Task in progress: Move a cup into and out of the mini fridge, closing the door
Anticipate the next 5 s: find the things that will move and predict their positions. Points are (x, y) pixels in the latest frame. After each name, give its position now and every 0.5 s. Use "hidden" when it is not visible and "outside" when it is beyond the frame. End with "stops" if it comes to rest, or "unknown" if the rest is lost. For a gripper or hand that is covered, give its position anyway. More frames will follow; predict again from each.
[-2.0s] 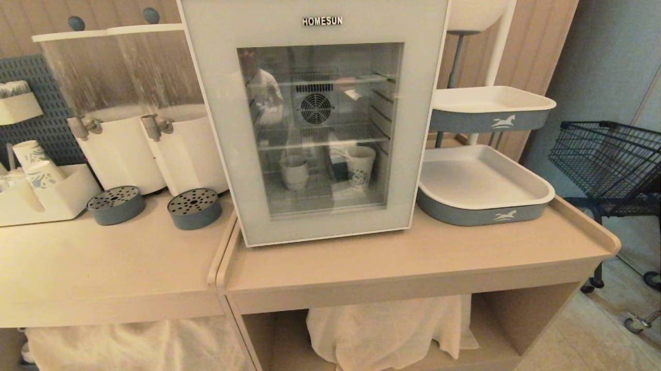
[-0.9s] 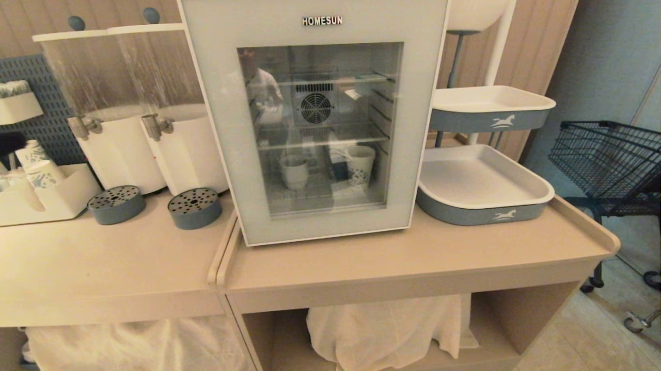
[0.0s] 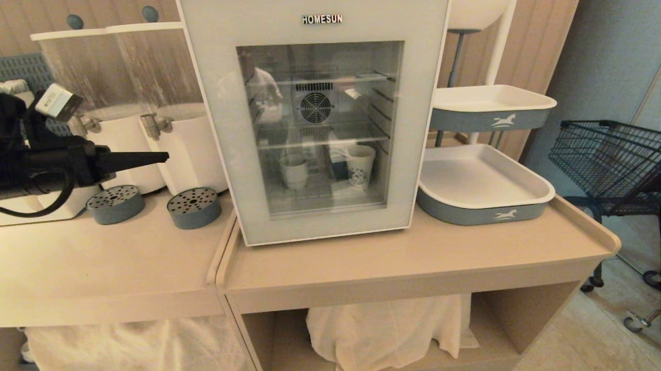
robot's left gripper: (148, 157) (142, 158) (185, 155) (195, 162) (190, 162) (193, 160) (199, 162) (209, 163) stops

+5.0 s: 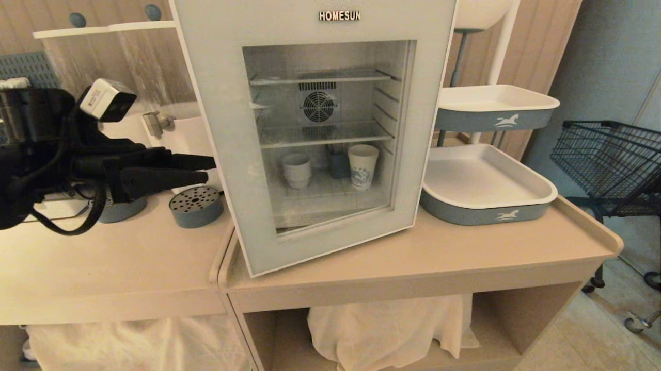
white glass-paneled fridge door: (321, 126) (344, 144) (353, 153) (357, 159) (358, 159) (369, 164) (441, 174) (510, 178) (519, 179) stops
robot's left gripper: (211, 162) (224, 194) (217, 296) (157, 262) (251, 191) (301, 209) (323, 271) (267, 239) (160, 193) (13, 201) outside

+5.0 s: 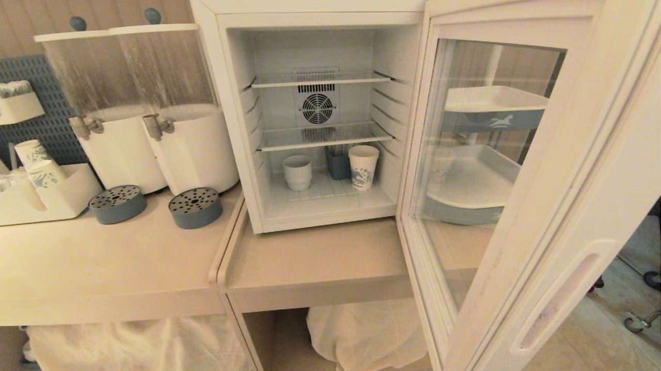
white glass-paneled fridge door: (515, 179) (515, 179) (515, 179) (501, 173) (476, 144) (510, 133) (545, 124) (583, 125) (600, 125) (615, 131) (627, 144)
white ceramic cup: (295, 172) (295, 172) (295, 172) (299, 167) (305, 156) (338, 147) (371, 140) (406, 139) (426, 139) (440, 143) (452, 154)

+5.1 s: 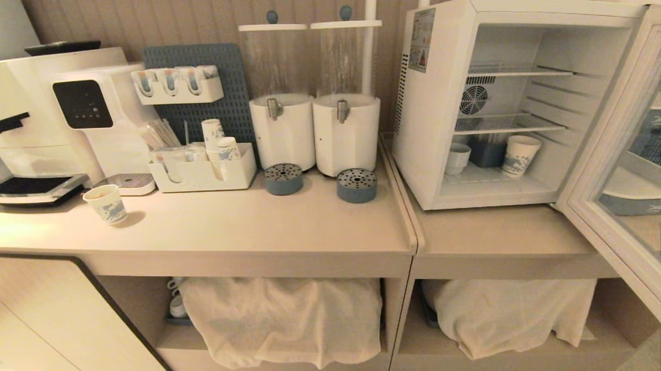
white glass-paneled fridge door: (630, 147) (640, 193) (642, 218) stops
white ceramic cup: (455, 158) (473, 174) (482, 181) stops
robot's right gripper: outside outside outside outside (589, 209) (524, 219) (512, 230) (504, 227) (502, 214) (495, 197) (488, 192)

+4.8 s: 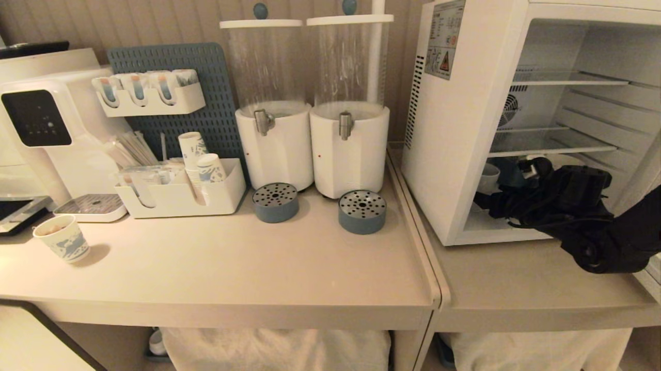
white ceramic cup: (482, 181) (483, 181) (483, 181) (484, 182) (488, 185) (494, 190) (507, 190) (531, 184) hidden hidden hidden
robot's right gripper: (490, 193) (487, 189) (485, 185) (485, 189) (489, 197) (496, 199) (508, 197) (548, 191) (653, 221) outside outside

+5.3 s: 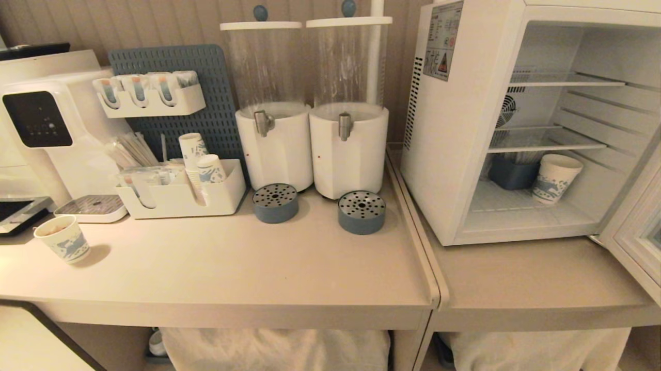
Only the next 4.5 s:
white ceramic cup: hidden hidden hidden hidden hidden hidden hidden hidden (605, 197) (554, 212)
robot's right gripper: outside outside outside outside outside outside outside outside (619, 208) (559, 224)

